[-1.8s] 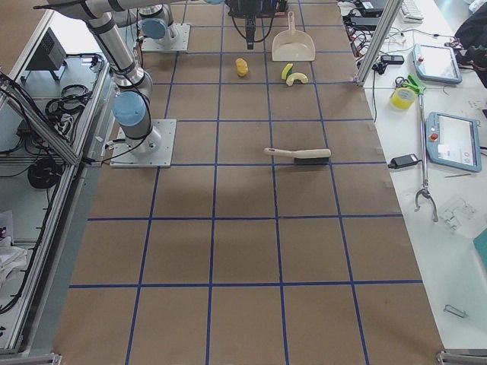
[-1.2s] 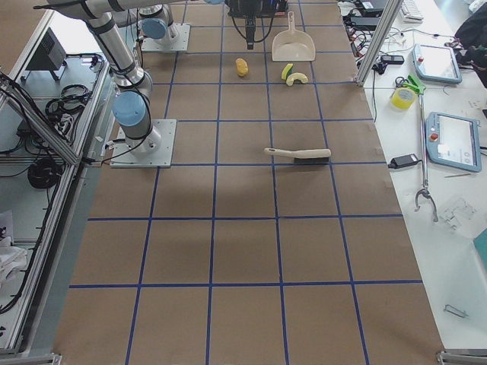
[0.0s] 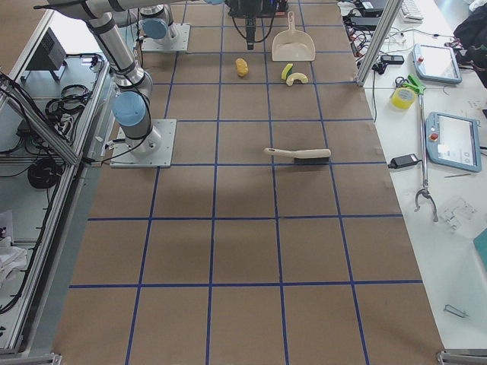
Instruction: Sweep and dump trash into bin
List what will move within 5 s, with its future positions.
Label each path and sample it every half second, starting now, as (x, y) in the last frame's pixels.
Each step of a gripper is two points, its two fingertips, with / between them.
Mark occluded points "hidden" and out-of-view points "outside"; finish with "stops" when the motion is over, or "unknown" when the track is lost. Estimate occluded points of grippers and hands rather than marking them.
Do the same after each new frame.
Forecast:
robot's left gripper: outside outside outside outside/(294, 2) (285, 9)/(300, 9) (288, 16)/(303, 17) (291, 20)/(306, 20) (290, 22)/(305, 22) (292, 19)/(307, 18) (287, 21)/(302, 21) (285, 24)/(299, 24)
robot's right gripper: (252, 34)/(251, 50) (251, 35)/(250, 51) (251, 36)/(250, 52) (254, 45)/(253, 60) (262, 71)/(261, 86) (268, 109)/(270, 125) (271, 139)/(275, 156) (271, 147)/(274, 164) stops

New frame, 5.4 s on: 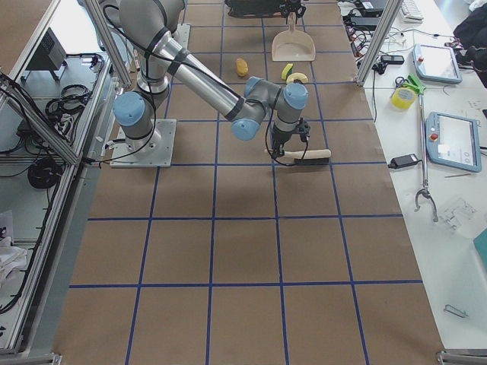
beige hand brush with dark bristles: (304, 156) (304, 154) (303, 136) (298, 117) (292, 99) (287, 80) (285, 68) (284, 56) (282, 46) (279, 40) (272, 43)
yellow-green sponge piece: (287, 71) (287, 71) hidden hidden hidden (287, 71) (288, 62) (289, 51) (291, 42) (295, 40) (292, 38)
pale curved bread piece: (297, 78) (297, 78) (297, 78) (298, 78) (299, 77) (300, 76) (301, 68) (302, 59) (301, 52) (300, 50) (296, 49)
robot's right gripper: (273, 154)/(273, 159) (274, 152)/(275, 157) (275, 133)/(276, 137) (263, 103)/(263, 107) (255, 80)/(254, 83) (258, 69)/(257, 72) (260, 61)/(259, 64) (258, 50)/(258, 53) (256, 39)/(256, 42) (255, 32)/(254, 36) (251, 27)/(250, 31)

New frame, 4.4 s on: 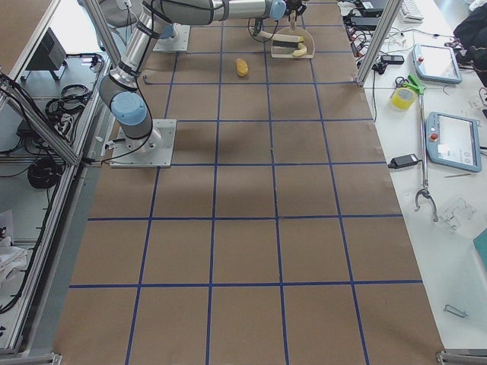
beige hand brush with dark bristles: (280, 40) (273, 42) (266, 45) (252, 58) (238, 72) (234, 72) (230, 72) (235, 67) (245, 59) (252, 55) (256, 53)
beige dustpan: (293, 42) (289, 40) (285, 38) (274, 38) (263, 39) stops
orange-yellow oblong lump: (241, 67) (241, 67) (241, 67) (241, 67) (241, 67) (241, 67) (241, 67) (244, 60) (248, 49) (253, 45) (258, 44)
yellow-green sponge piece: (296, 40) (292, 39) (288, 37) (278, 37) (267, 37) (264, 39) (261, 41) (261, 41) (262, 41) (263, 40) (265, 39)
pale curved bread piece: (301, 50) (297, 49) (293, 47) (282, 48) (271, 49) (268, 50) (265, 51) (265, 51) (265, 51) (268, 49) (271, 47)
robot's left gripper: (290, 23)/(295, 23) (290, 21)/(296, 21) (287, 17)/(293, 18) (276, 16)/(282, 17) (264, 18)/(269, 19) (258, 20)/(263, 20) stops
robot's right gripper: (255, 33)/(255, 37) (251, 27)/(250, 31) (242, 34)/(241, 37) (220, 53)/(219, 56) (209, 62)/(208, 64) (202, 61)/(200, 63) (202, 59)/(200, 61) (210, 54)/(208, 57) (221, 48)/(219, 51) (228, 43)/(227, 46) (232, 41)/(231, 44)

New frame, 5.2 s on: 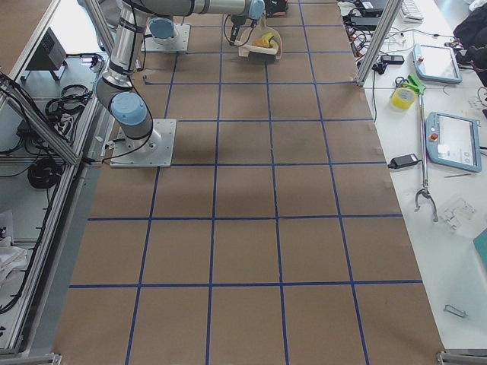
beige hand brush with dark bristles: (259, 52) (266, 57) (280, 75) (295, 103) (309, 138) (309, 146) (306, 150) (303, 153) stops
beige dustpan: (260, 40) (263, 40) (269, 28) (272, 15) (270, 3) hidden hidden hidden hidden hidden hidden
pale curved bread piece: (272, 46) (275, 46) hidden hidden (282, 1) hidden hidden hidden hidden hidden hidden
robot's left gripper: (261, 20)/(266, 20) (262, 21)/(268, 21) (270, 14)/(275, 13) outside outside outside outside outside outside outside outside
robot's right gripper: (232, 43)/(231, 46) (239, 47)/(239, 50) (254, 66)/(254, 70) (271, 100)/(272, 105) (279, 136)/(280, 141) (276, 149)/(277, 154) (275, 149)/(276, 154) (271, 149)/(271, 154) stops

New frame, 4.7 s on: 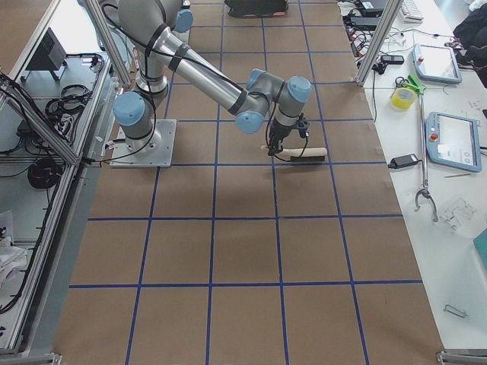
beige dustpan: hidden hidden hidden hidden hidden hidden (283, 8) (287, 15) (292, 26) (295, 34) (294, 38)
robot's left gripper: outside outside outside outside outside outside outside outside (293, 8)/(299, 7) (293, 15)/(299, 15) (291, 20)/(296, 21)
robot's right gripper: (269, 151)/(270, 156) (269, 152)/(270, 157) (269, 152)/(270, 157) (270, 148)/(271, 160) (273, 146)/(274, 158) (283, 115)/(286, 131) (272, 68)/(273, 82) (259, 48)/(257, 62) (262, 41)/(260, 56) (266, 34)/(265, 51) (264, 36)/(264, 52)

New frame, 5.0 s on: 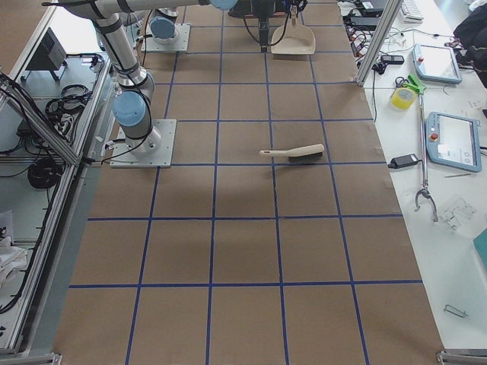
robot's left gripper: (291, 20)/(297, 20) (290, 23)/(296, 23) (290, 25)/(296, 25) (291, 25)/(297, 26) (291, 26)/(296, 26) (290, 25)/(295, 26) (287, 23)/(298, 23) (289, 13)/(302, 13) outside/(299, 1) outside/(293, 2) outside/(283, 7)

